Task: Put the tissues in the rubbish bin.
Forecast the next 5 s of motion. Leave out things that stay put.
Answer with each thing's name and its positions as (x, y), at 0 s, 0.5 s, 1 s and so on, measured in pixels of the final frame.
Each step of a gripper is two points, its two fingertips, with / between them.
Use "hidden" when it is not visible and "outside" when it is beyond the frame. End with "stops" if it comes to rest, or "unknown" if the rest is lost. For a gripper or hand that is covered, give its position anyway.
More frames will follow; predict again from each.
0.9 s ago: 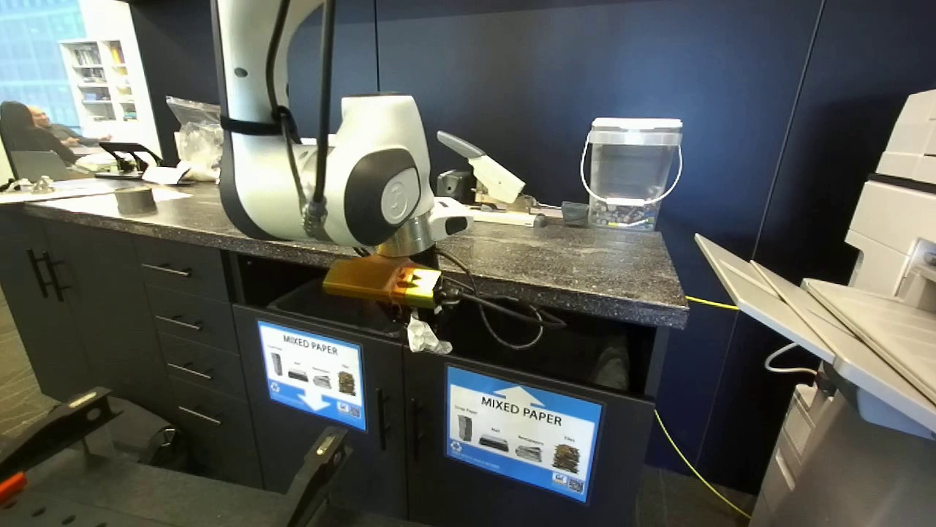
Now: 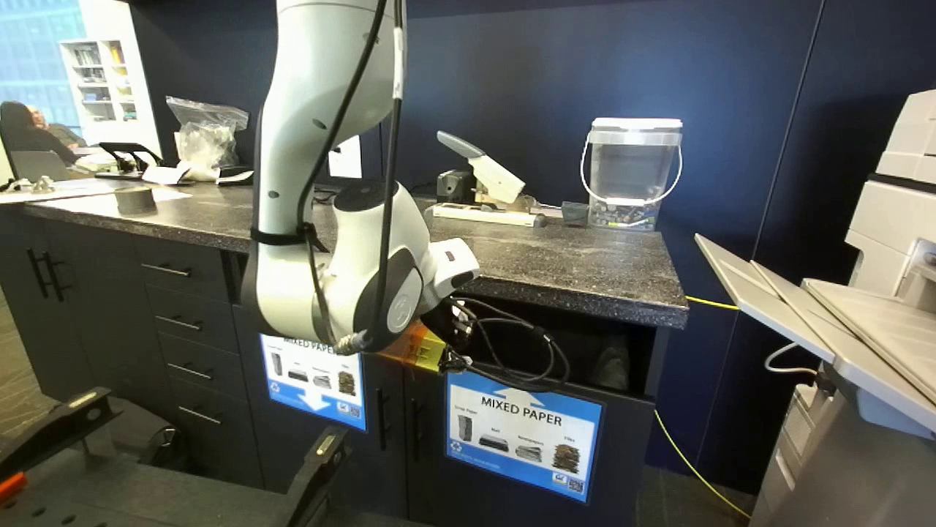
crumpled white tissues: (458, 319) (462, 345) (468, 348) (473, 340) (473, 346) hidden hidden hidden hidden hidden hidden
gripper: (450, 349)/(444, 348) (460, 343)/(454, 341) (469, 340)/(463, 339) (473, 329)/(467, 328) (476, 333)/(458, 330) (487, 329)/(448, 331) (490, 326)/(450, 335) (480, 331)/(434, 345) (480, 299)/(426, 312) (495, 211)/(433, 223) (473, 91)/(394, 103)

